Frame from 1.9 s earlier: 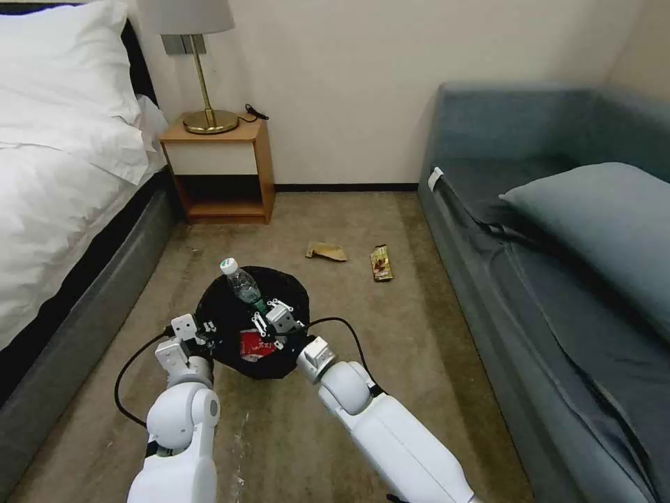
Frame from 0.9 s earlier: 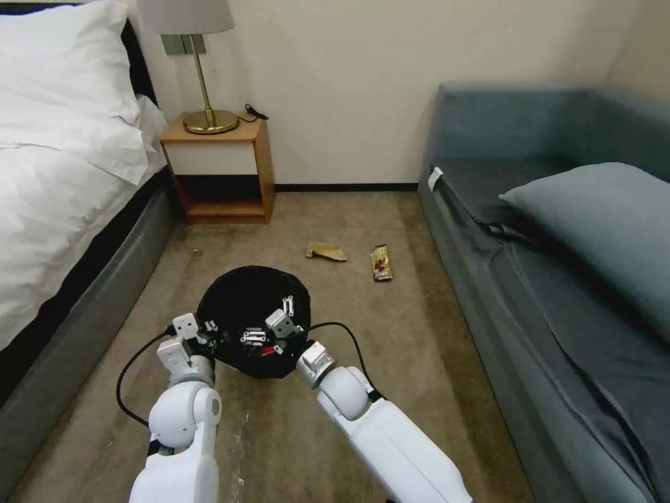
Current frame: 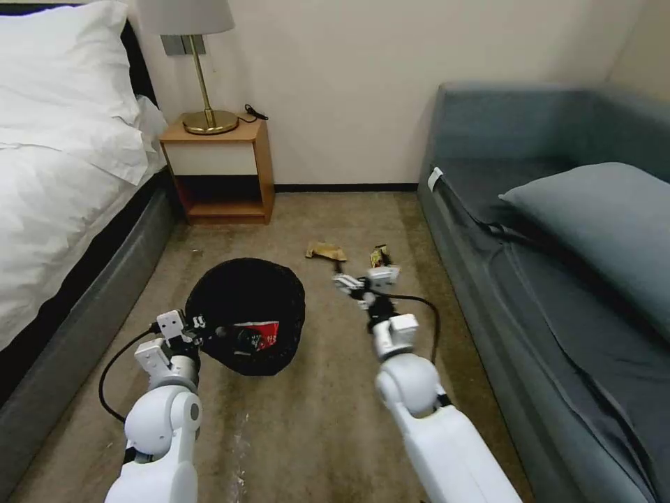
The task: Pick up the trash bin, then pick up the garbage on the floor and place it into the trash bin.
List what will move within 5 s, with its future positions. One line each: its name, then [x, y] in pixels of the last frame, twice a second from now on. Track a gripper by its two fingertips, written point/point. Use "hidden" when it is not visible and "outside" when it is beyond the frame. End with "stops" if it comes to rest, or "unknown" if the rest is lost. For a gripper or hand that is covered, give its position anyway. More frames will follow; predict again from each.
yellow snack wrapper: [381, 263] [381, 263] [381, 263] [381, 263] [381, 263] [381, 268] [383, 275] [384, 284] [386, 292] [388, 304] [391, 318]
brown paper scrap: [327, 251] [327, 251] [327, 251] [327, 251] [327, 251] [326, 257] [326, 263] [326, 271] [325, 281] [325, 291] [326, 304]
robot's right gripper: [372, 250]/[329, 256] [428, 271]/[384, 274] [417, 285]/[376, 290] [419, 278]/[377, 284] [416, 281]/[375, 286] [414, 283]/[373, 289] [409, 285]/[369, 291] stops

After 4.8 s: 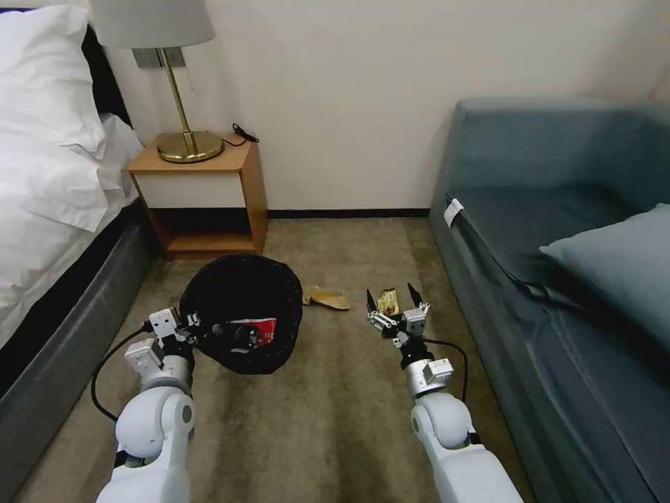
yellow snack wrapper: [389, 311] [393, 328] [395, 343] [398, 359] [402, 377] [403, 384] stops
brown paper scrap: [326, 299] [326, 311] [326, 324] [326, 339] [327, 355] stops
robot's right gripper: [408, 287]/[368, 293] [409, 286]/[368, 293] [409, 287]/[369, 294] [412, 287]/[372, 293] [414, 286]/[374, 292] [413, 285]/[373, 292] [411, 287]/[370, 295] [394, 298]/[357, 307] [391, 313]/[357, 322] [408, 350]/[375, 356] [411, 375]/[379, 382]

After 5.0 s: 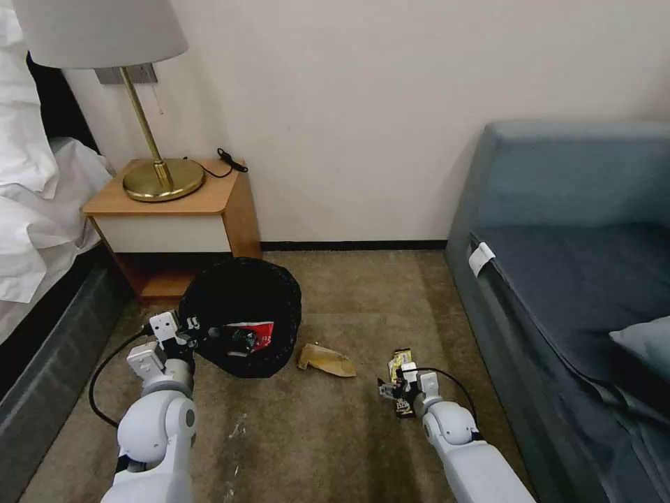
yellow snack wrapper: [403, 384] [406, 382] [408, 382] [410, 380] [408, 374] [380, 336] [321, 287] [275, 283] [261, 305] [256, 317] [250, 329]
robot's right gripper: [411, 375]/[379, 382] [419, 379]/[389, 385] [418, 377]/[397, 380] [410, 378]/[406, 379] [410, 377]/[410, 377] [381, 331]/[381, 331] [309, 267]/[309, 267] [268, 276]/[268, 276] [260, 295]/[260, 295] [270, 295]/[253, 304] [279, 293]/[243, 314]

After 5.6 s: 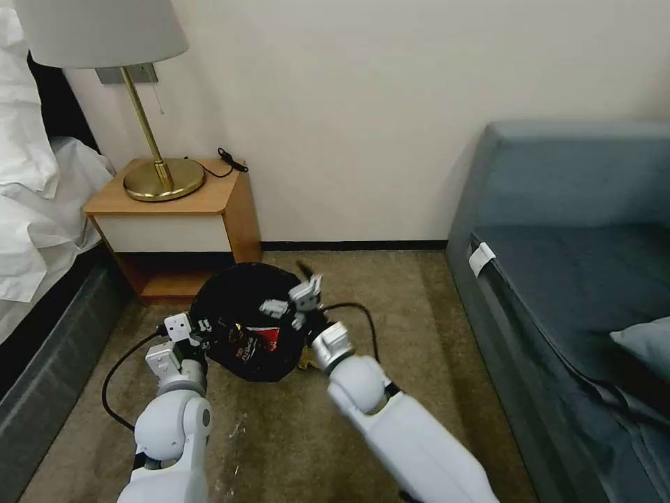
trash bin with black liner: [247, 322] [243, 322] [238, 323] [235, 325] [233, 328] [232, 330] [232, 332] [233, 331] [234, 330] stops
clear plastic water bottle: [236, 341] [232, 339] [226, 340] [224, 343] [223, 345] [223, 347] [223, 349] [224, 348] [225, 347] stops
yellow snack wrapper: [242, 344] [238, 343] [232, 345] [230, 347] [229, 349] [228, 351] [229, 353] [230, 352] [231, 351] stops
brown paper scrap: [327, 361] [327, 361] [327, 361] [327, 361] [327, 361] [327, 361] [327, 361] [326, 358] [327, 353] [326, 351] [337, 337]
red snack packet: [259, 341] [255, 340] [250, 341] [247, 344] [246, 346] [245, 348] [246, 350] [246, 349] [247, 348] stops
robot's left gripper: [201, 313]/[203, 312] [192, 313]/[194, 313] [186, 315]/[187, 314] [184, 317]/[185, 317] [188, 319]/[189, 318] [182, 326]/[184, 326] [182, 326]/[183, 325] [183, 325]/[185, 324] [184, 324]/[186, 323] [182, 322]/[183, 321] [183, 318]/[184, 318]
robot's right gripper: [288, 276]/[248, 298] [371, 246]/[332, 256] [370, 275]/[339, 292] [352, 304]/[334, 332] [347, 327]/[335, 358] [344, 340]/[332, 370] [347, 342]/[336, 365] [340, 351]/[337, 357] [338, 354]/[338, 354] [336, 353]/[336, 353] [348, 339]/[348, 340]

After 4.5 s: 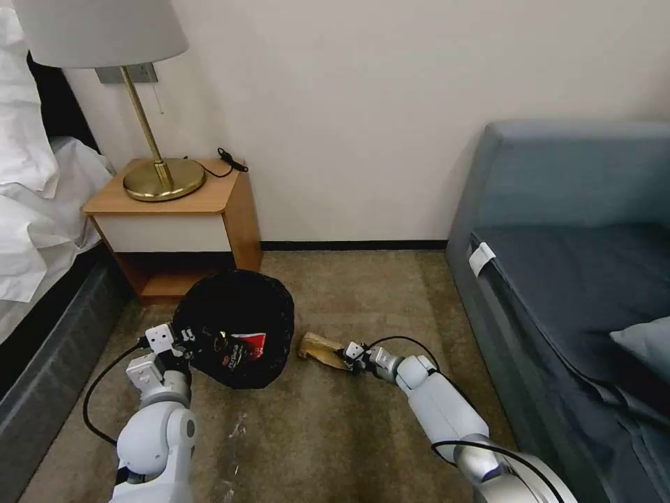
brown paper scrap: [326, 351] [337, 337] [355, 297] [350, 264] [319, 252] [276, 254] [232, 256] [229, 292] [237, 307] [245, 322] [244, 324]
robot's right gripper: [336, 353]/[336, 353] [348, 339]/[348, 340] [370, 304]/[370, 304] [363, 272]/[363, 272] [337, 250]/[337, 250] [287, 238]/[286, 238] [251, 277]/[251, 277] [251, 306]/[251, 306] [266, 297]/[251, 310] [277, 277]/[244, 304] [340, 244]/[300, 264]

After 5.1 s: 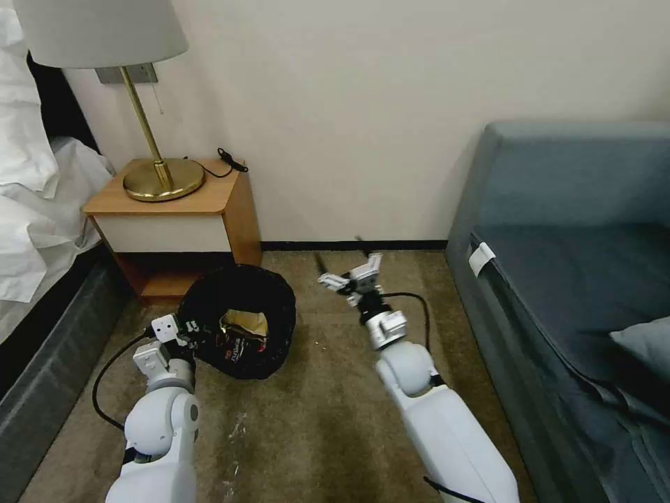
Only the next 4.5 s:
trash bin with black liner: [237, 322] [236, 321] [238, 322] [236, 321] [226, 320] [214, 320] [207, 319] stops
yellow snack wrapper: [232, 343] [232, 342] [237, 344] [239, 342] [231, 337] [224, 332] hidden hidden hidden hidden
brown paper scrap: [244, 324] [244, 323] [248, 325] [248, 325] [238, 324] [227, 322] [222, 316] stops
robot's left gripper: [188, 316]/[189, 315] [188, 315]/[189, 315] [190, 317]/[191, 316] [188, 325]/[189, 325] [179, 332]/[180, 331] [175, 336]/[177, 334] [165, 344]/[183, 326] [157, 348]/[186, 318] [151, 336]/[184, 308] [175, 294]/[216, 284]
robot's right gripper: [350, 241]/[309, 259] [435, 253]/[391, 257] [447, 270]/[404, 273] [444, 276]/[402, 280] [444, 283]/[401, 289] [441, 287]/[399, 294] [435, 292]/[394, 300] [433, 295]/[392, 304] [432, 297]/[391, 306] [433, 291]/[392, 298]

